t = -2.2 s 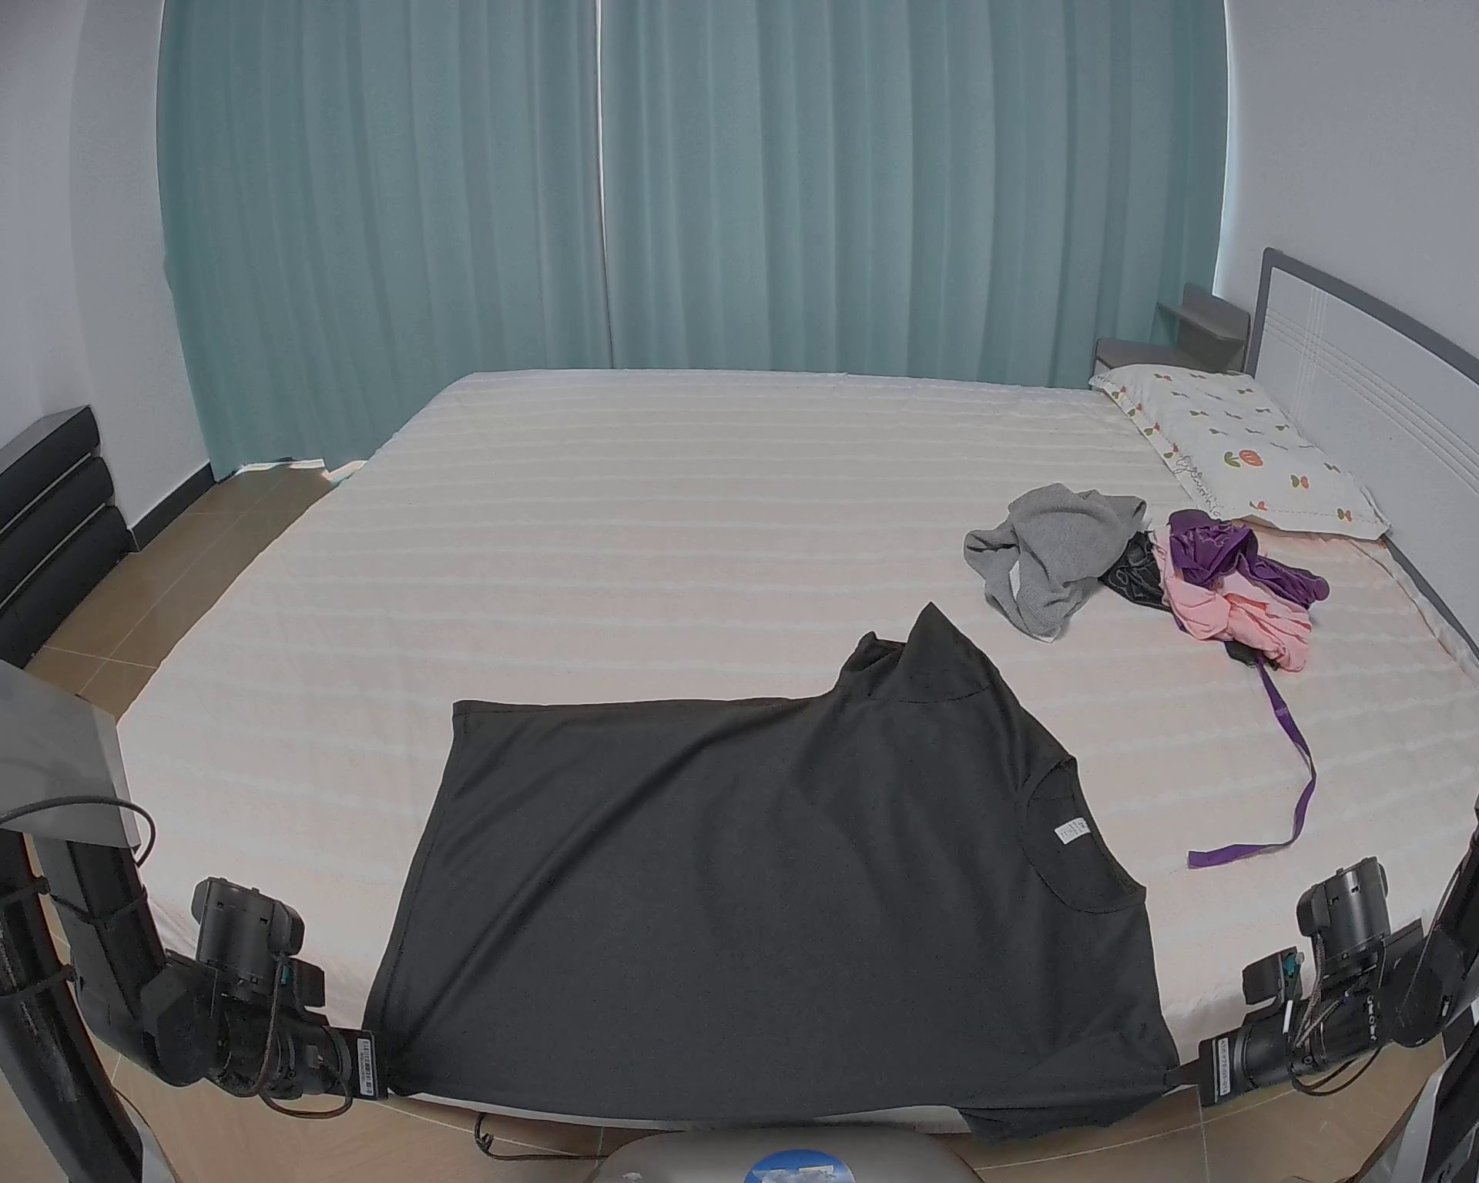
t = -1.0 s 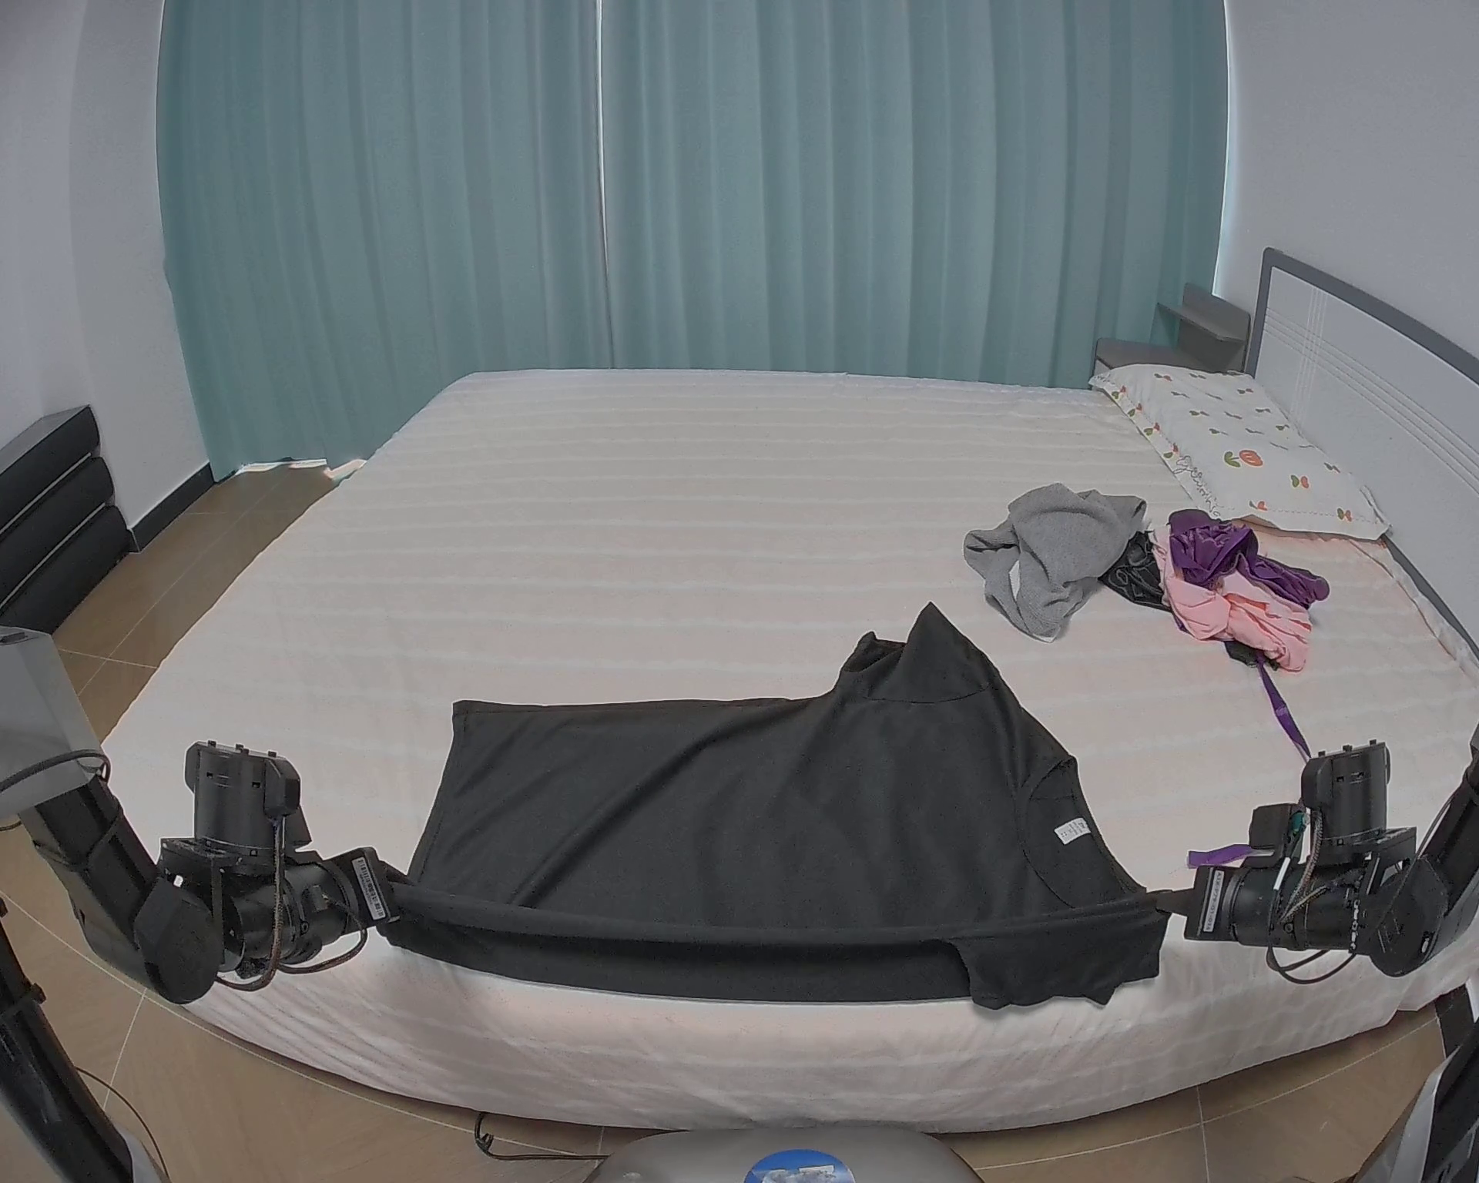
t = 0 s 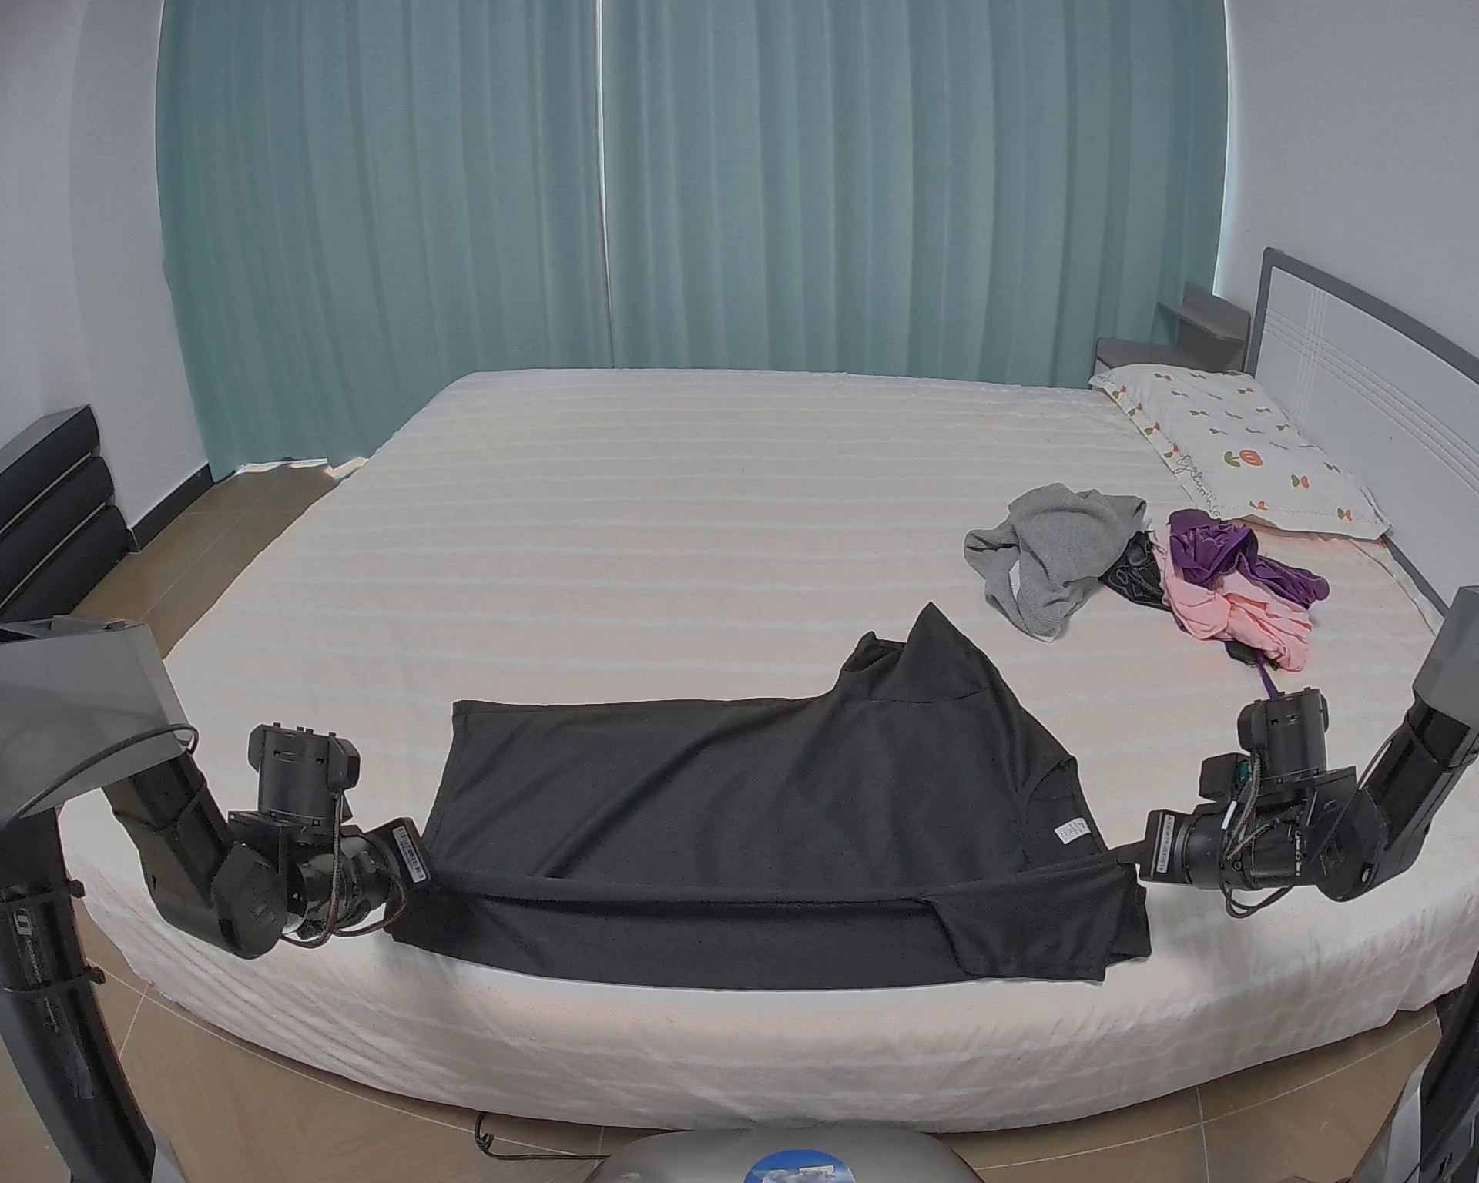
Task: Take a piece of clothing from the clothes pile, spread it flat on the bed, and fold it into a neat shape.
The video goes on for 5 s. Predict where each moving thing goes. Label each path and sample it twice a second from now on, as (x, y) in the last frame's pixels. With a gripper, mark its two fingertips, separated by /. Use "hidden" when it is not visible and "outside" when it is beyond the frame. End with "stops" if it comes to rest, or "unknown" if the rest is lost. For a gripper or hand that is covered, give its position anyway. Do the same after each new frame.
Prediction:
black T-shirt: (790, 839) (790, 839) (790, 839) (790, 844) (790, 870) (790, 883) stops
robot's left gripper: (407, 865)/(411, 863) (412, 878)/(439, 865) (375, 881)/(453, 830) (371, 863)/(438, 792) (401, 892)/(464, 819) (434, 945)/(504, 880) (431, 883)/(490, 805) (407, 872)/(461, 788) (434, 938)/(508, 872) (425, 857)/(479, 774) (414, 845)/(462, 761)
robot's right gripper: (1126, 856)/(1130, 857) (1097, 850)/(1104, 851) (1072, 825)/(1148, 851) (1096, 810)/(1152, 860) (1087, 842)/(1139, 897) (1079, 856)/(1133, 909) stops

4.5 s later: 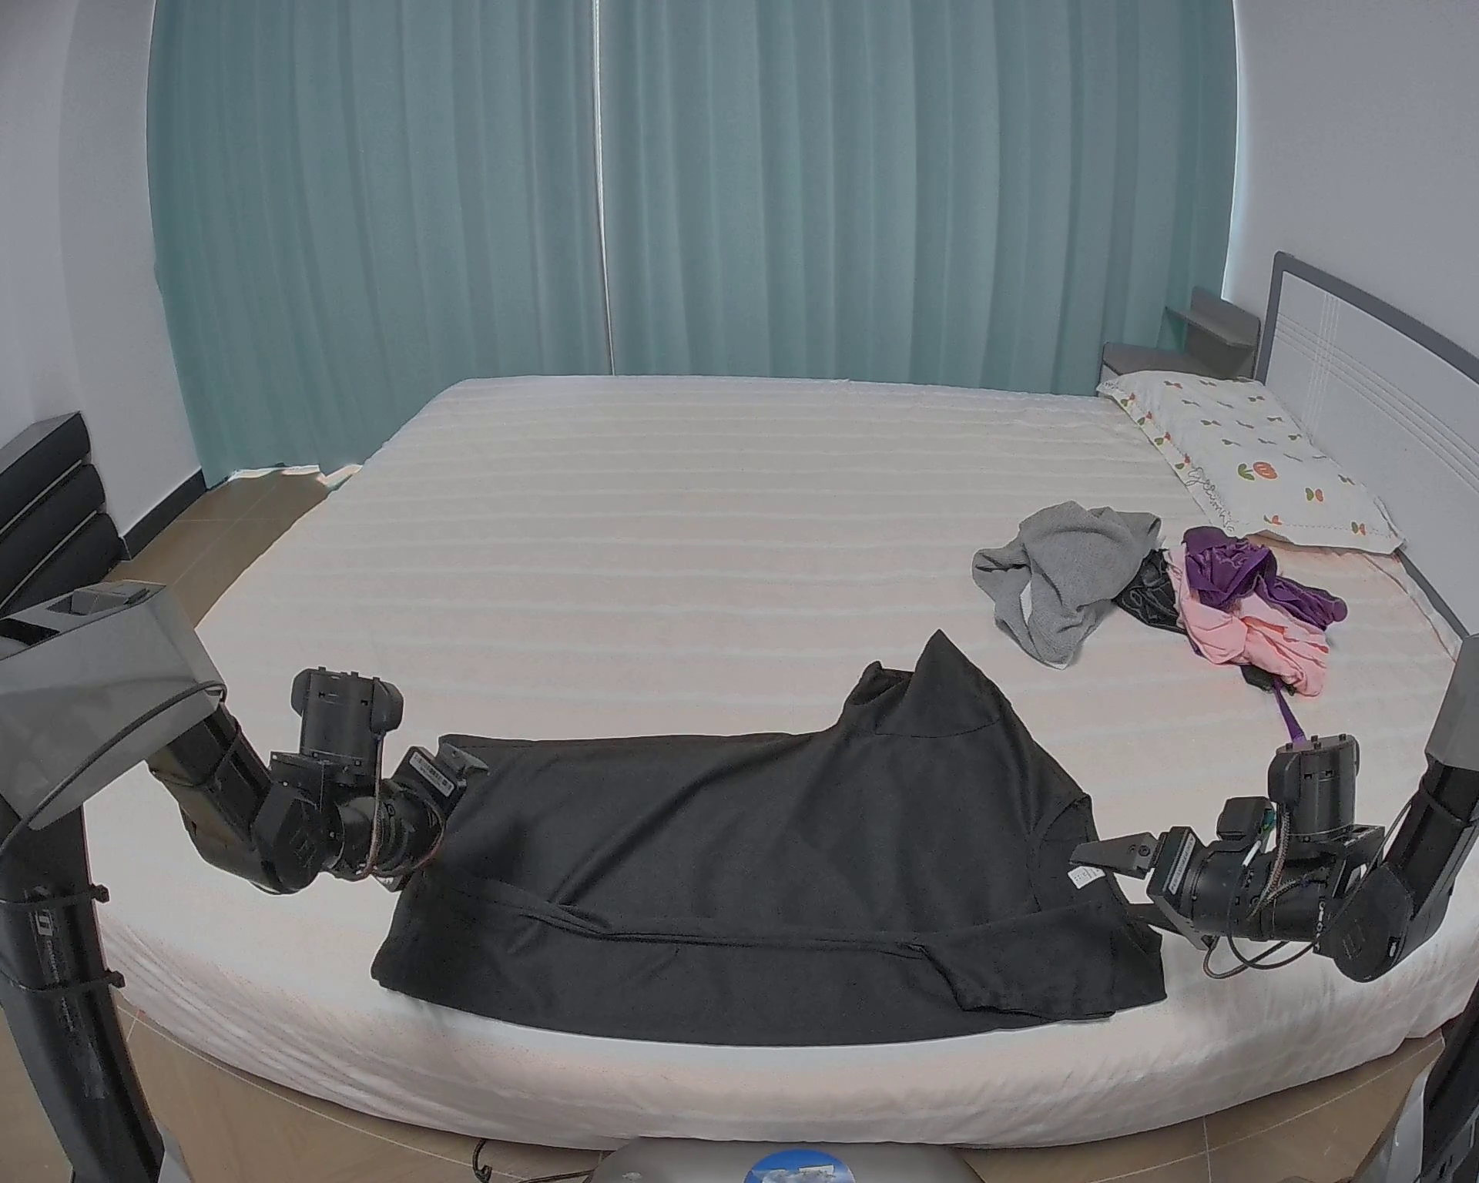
robot's left gripper: (425, 857)/(479, 774) (414, 845)/(462, 761) (431, 889)/(501, 837) (449, 881)/(453, 878) (421, 856)/(440, 840) (418, 873)/(490, 844) (435, 879)/(490, 858) (450, 882)/(455, 880) (442, 873)/(447, 871) stops
robot's right gripper: (1077, 857)/(1131, 910) (1077, 859)/(1132, 912) (1077, 862)/(1131, 914) (1075, 868)/(1131, 918) (1073, 871)/(1136, 910) (1063, 886)/(1130, 910) (1060, 885)/(1127, 908) (1059, 883)/(1125, 906) (1040, 883)/(1108, 895) (1040, 881)/(1107, 895) (1044, 897)/(1110, 910)

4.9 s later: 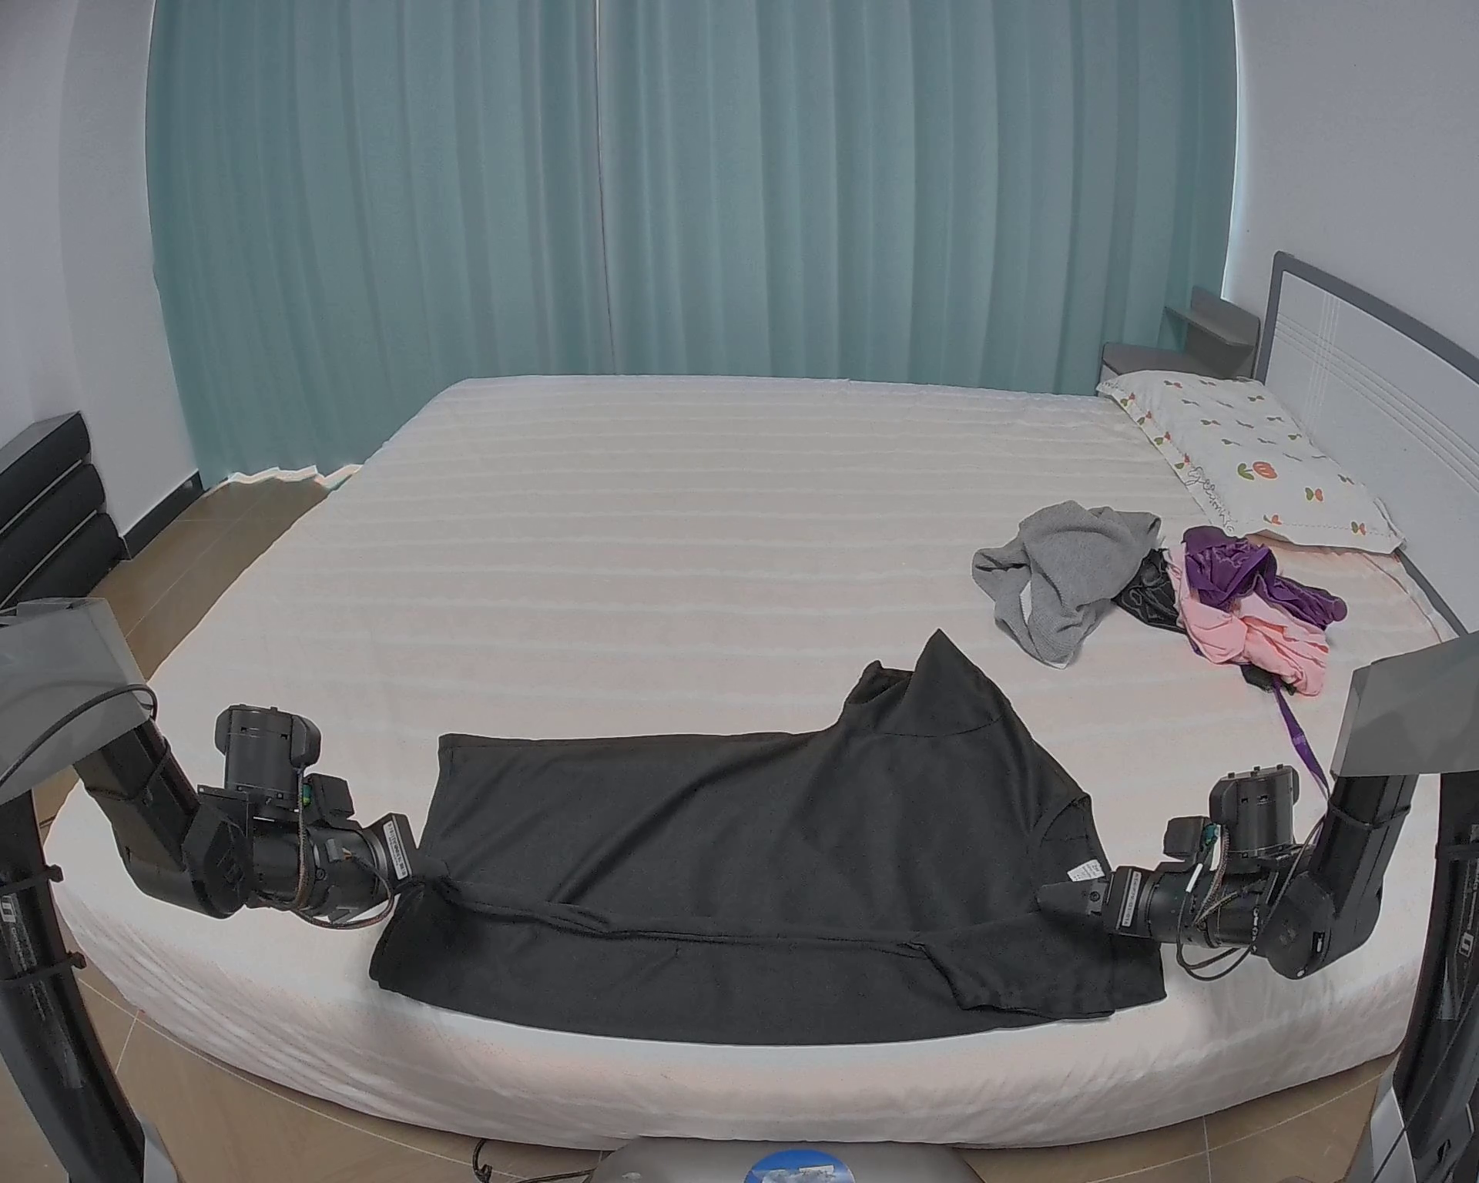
robot's left gripper: (439, 875)/(444, 872) (434, 879)/(439, 877) (422, 886)/(427, 883) (393, 898)/(398, 895) (368, 920)/(373, 917) (357, 943)/(362, 940) (354, 971)/(359, 968) (360, 973)/(364, 970) (384, 926)/(389, 923) (408, 905)/(413, 902) (428, 905)/(433, 902)
robot's right gripper: (1043, 894)/(1110, 907) (1081, 908)/(1085, 909) (1111, 888)/(1115, 889) (1159, 880)/(1163, 881) (1179, 895)/(1183, 896) (1190, 905)/(1193, 906) (1193, 934)/(1196, 935) (1185, 939)/(1188, 940) (1148, 885)/(1151, 886) (1119, 868)/(1123, 869) (1098, 873)/(1102, 874)

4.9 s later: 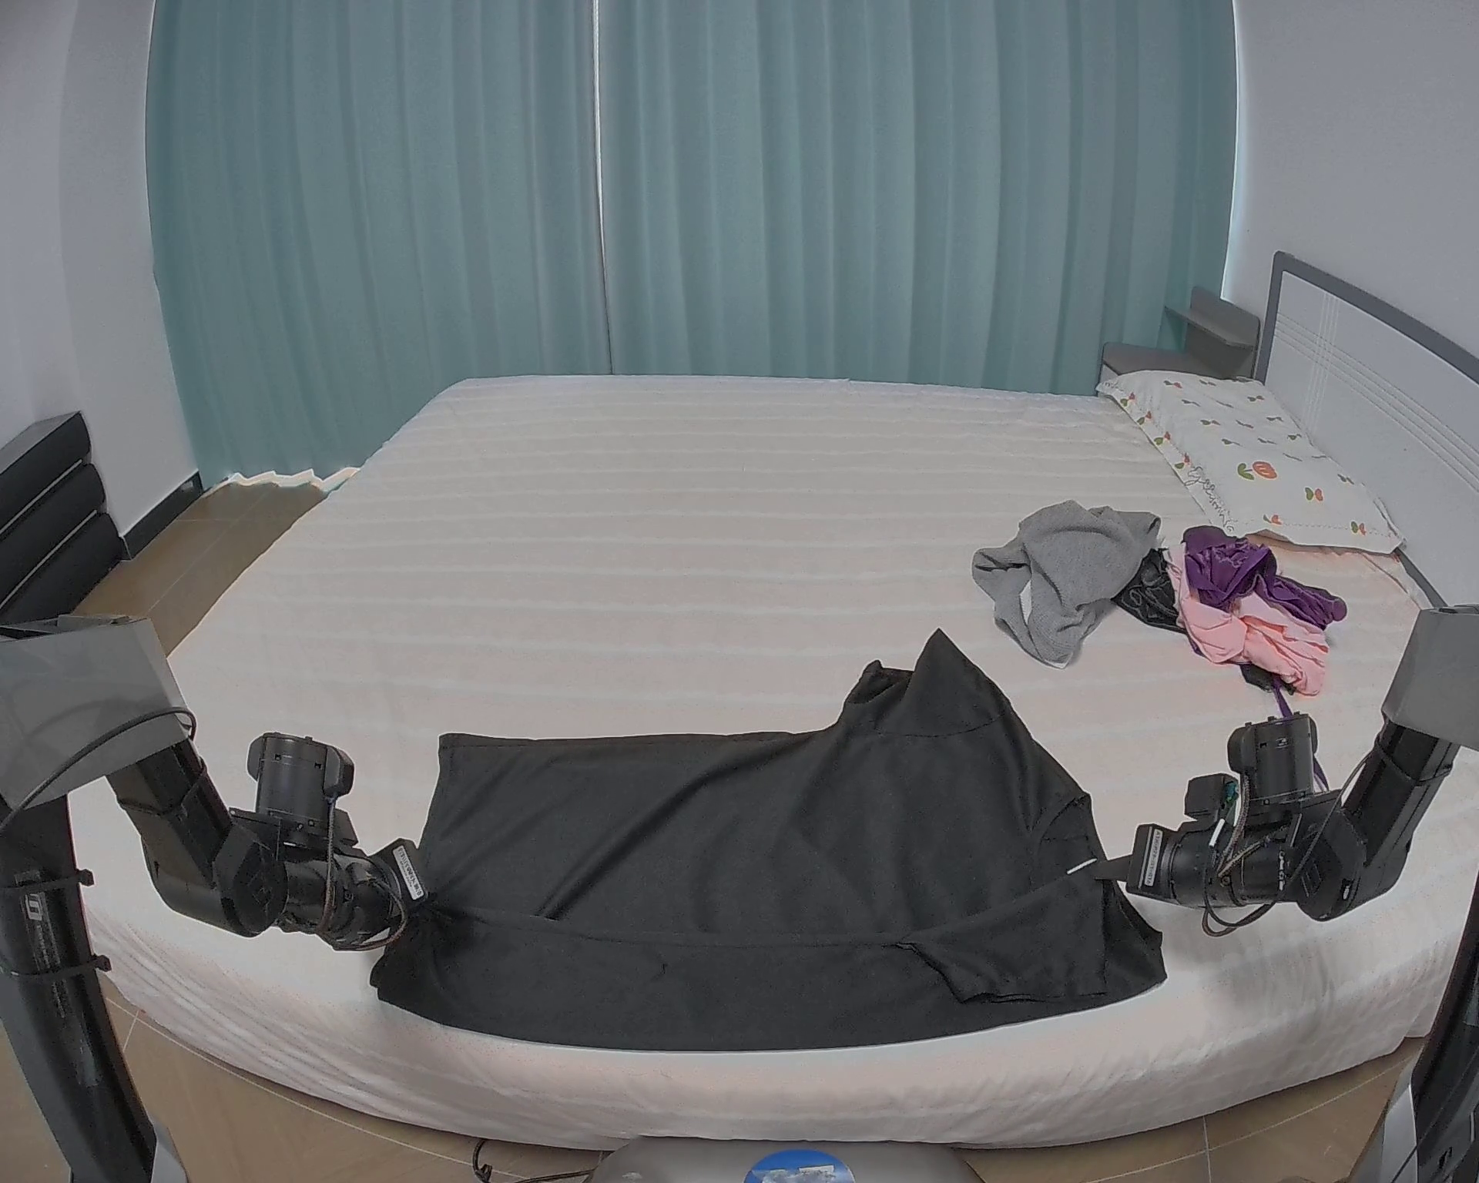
black T-shirt: (790, 885) (790, 885) (790, 885) (789, 903) stops
robot's left gripper: (426, 903)/(432, 900) (398, 927)/(467, 881) (381, 908)/(444, 840) (379, 898)/(441, 829) (387, 840)/(447, 770) (421, 772)/(487, 722) (435, 784)/(493, 737) (454, 759)/(458, 754) stops
robot's right gripper: (1100, 872)/(1104, 873) (1074, 870)/(1119, 885) (1076, 846)/(1134, 889) (1075, 845)/(1132, 889) (1072, 848)/(1129, 891) (1070, 853)/(1128, 895) (1065, 854)/(1124, 895) (1057, 834)/(1119, 875) (997, 743)/(1067, 785) (970, 700)/(1039, 738) (995, 718)/(1003, 723)

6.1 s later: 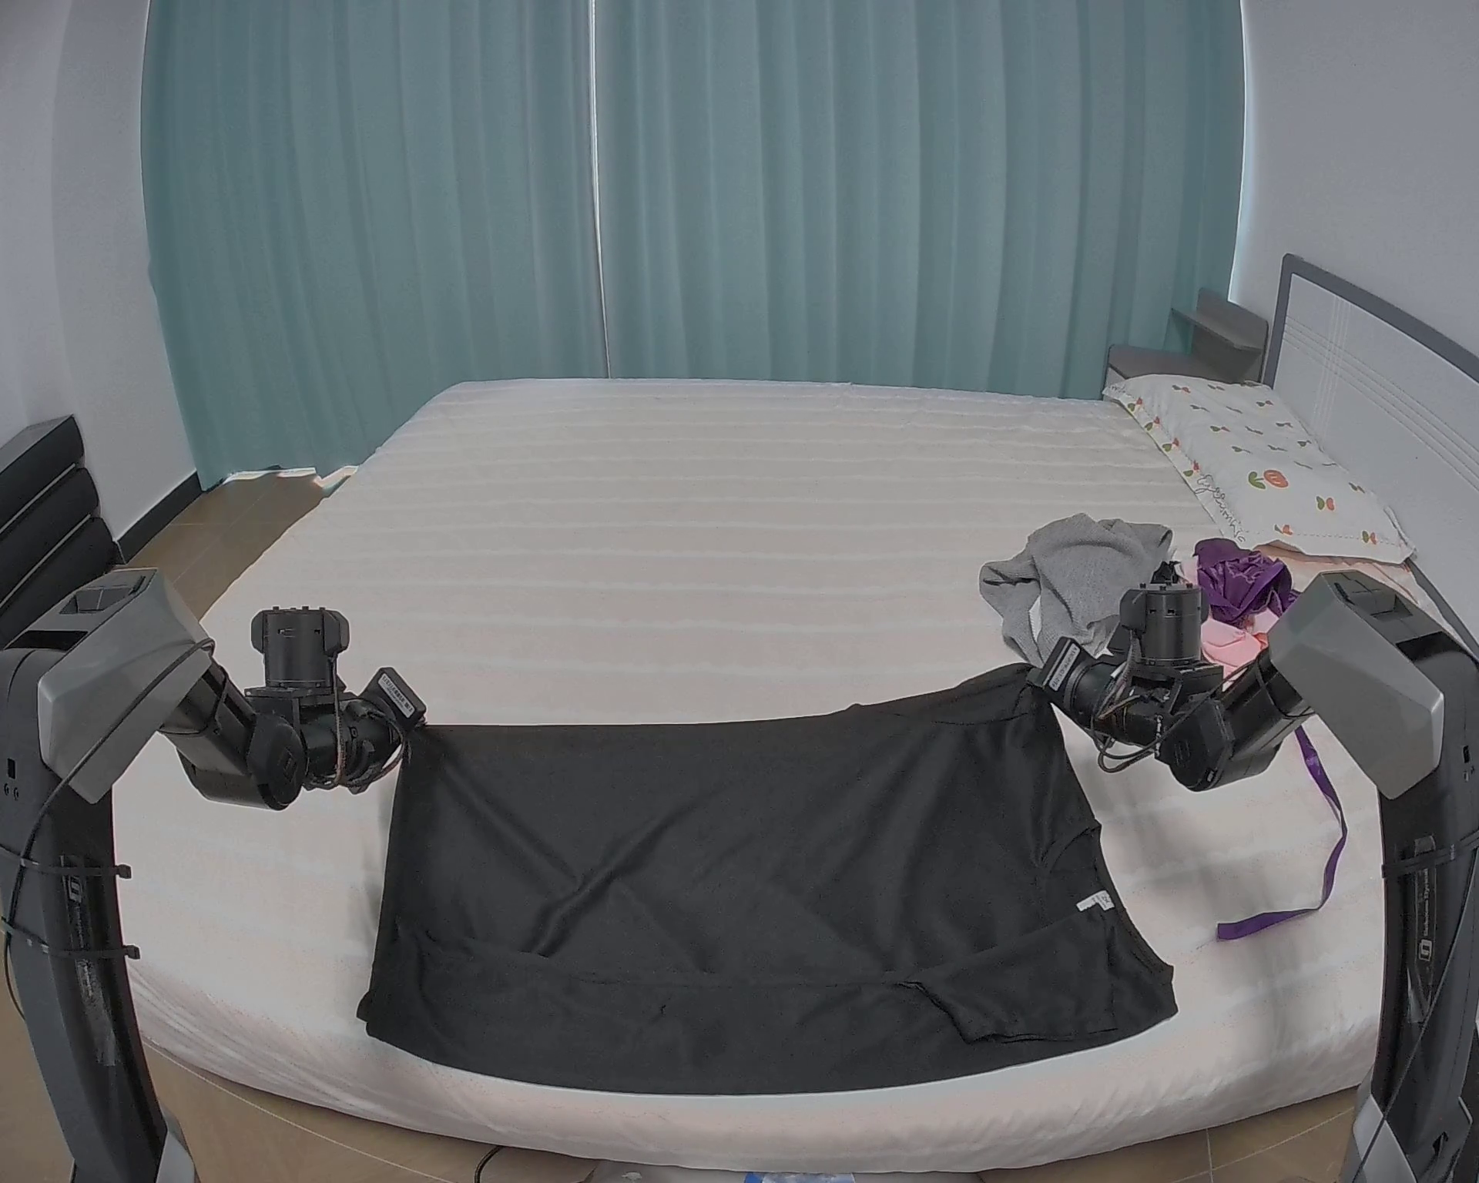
black T-shirt: (770, 896) (767, 891) (767, 891) (767, 901) (768, 912) (774, 935) (780, 957) stops
robot's left gripper: (415, 726)/(419, 721) (409, 715)/(413, 710) (404, 714)/(407, 709) (403, 728)/(407, 723) (394, 748)/(399, 743) (396, 829)/(400, 825) (406, 903)/(413, 899) (377, 891)/(447, 836) (392, 875)/(457, 818) (405, 843)/(409, 839) (401, 853)/(416, 837)
robot's right gripper: (1036, 680)/(1040, 683) (1051, 670)/(1054, 673) (1066, 669)/(1069, 672) (1073, 695)/(1076, 698) (1102, 742)/(1105, 745) (1114, 814)/(1117, 816) (1102, 899)/(1108, 900) (1082, 818)/(1143, 850) (1067, 804)/(1124, 847) (1061, 819)/(1118, 861) (1061, 822)/(1118, 864)

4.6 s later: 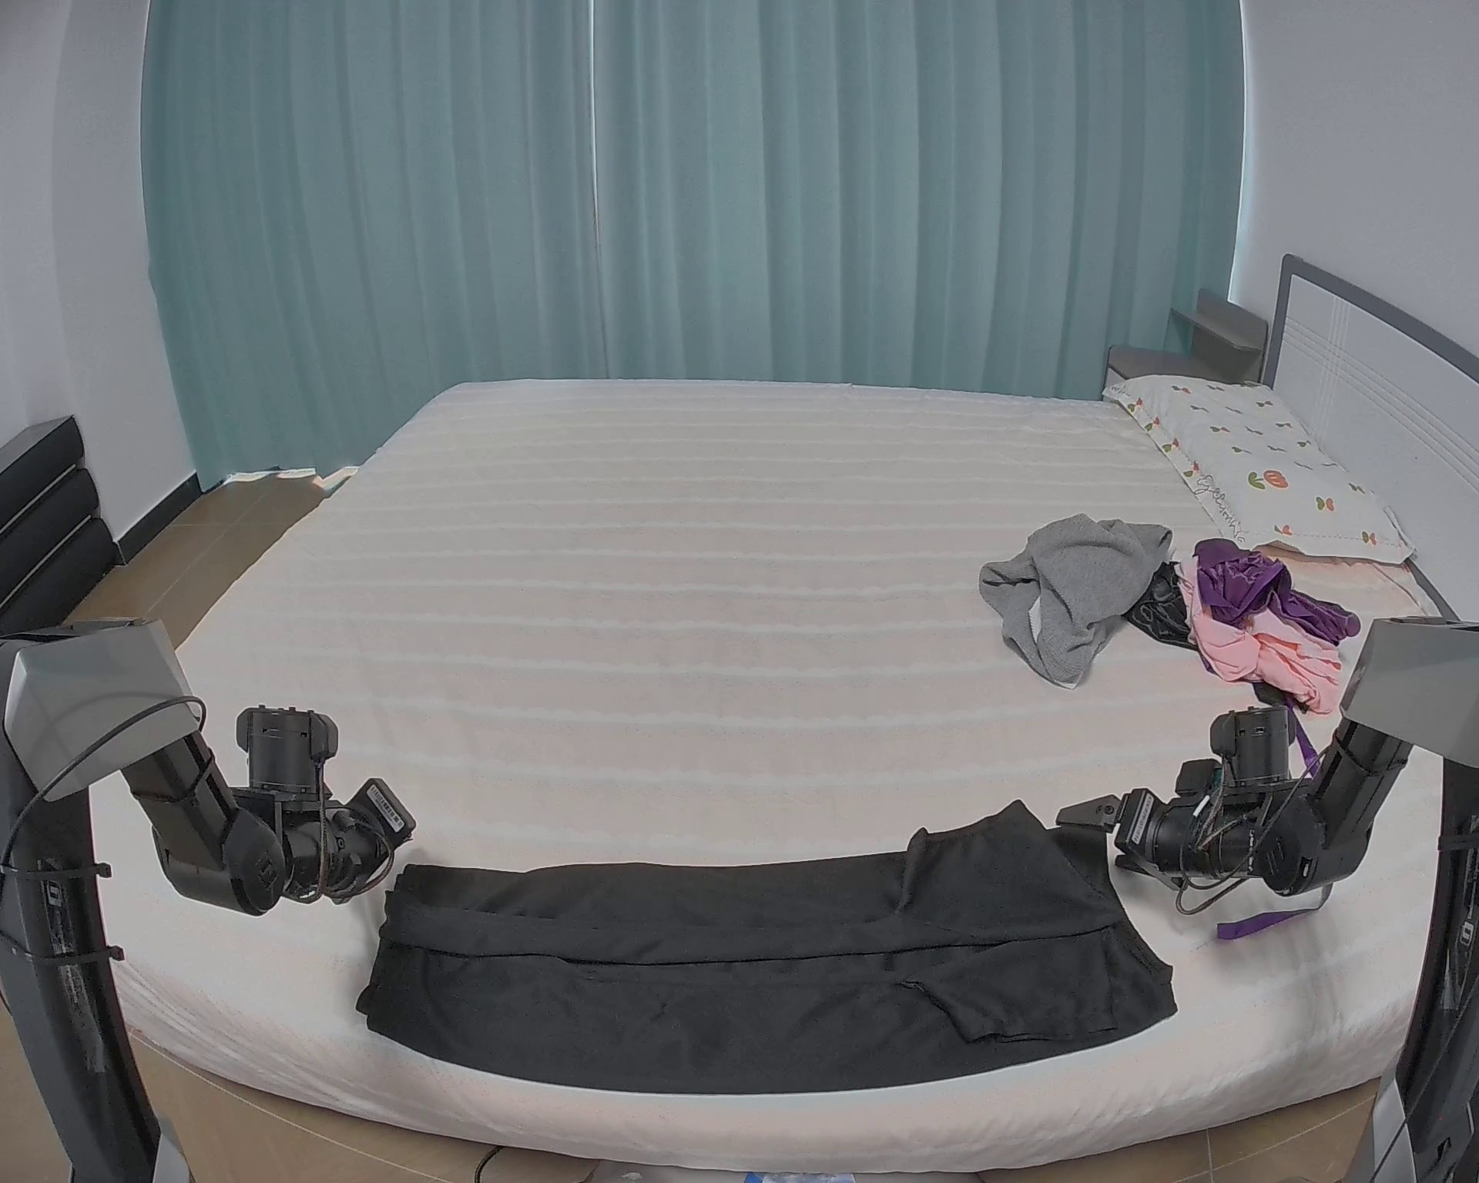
robot's left gripper: (403, 838)/(406, 834) (396, 864)/(431, 824) (399, 873)/(450, 836) (402, 849)/(406, 846) (402, 827)/(406, 823) (368, 856)/(421, 788) (451, 863)/(515, 790) (452, 930)/(528, 869) (389, 876)/(463, 811) (391, 859)/(460, 798) (418, 836)/(422, 833)
robot's right gripper: (1060, 819)/(1118, 862) (1060, 822)/(1118, 864) (1060, 822)/(1118, 864) (1060, 821)/(1118, 864) (1060, 821)/(1118, 864) (1067, 800)/(1122, 849) (1068, 796)/(1123, 845) (1064, 799)/(1120, 847) (1064, 791)/(1124, 839) (1059, 790)/(1121, 838) (1057, 777)/(1117, 827)

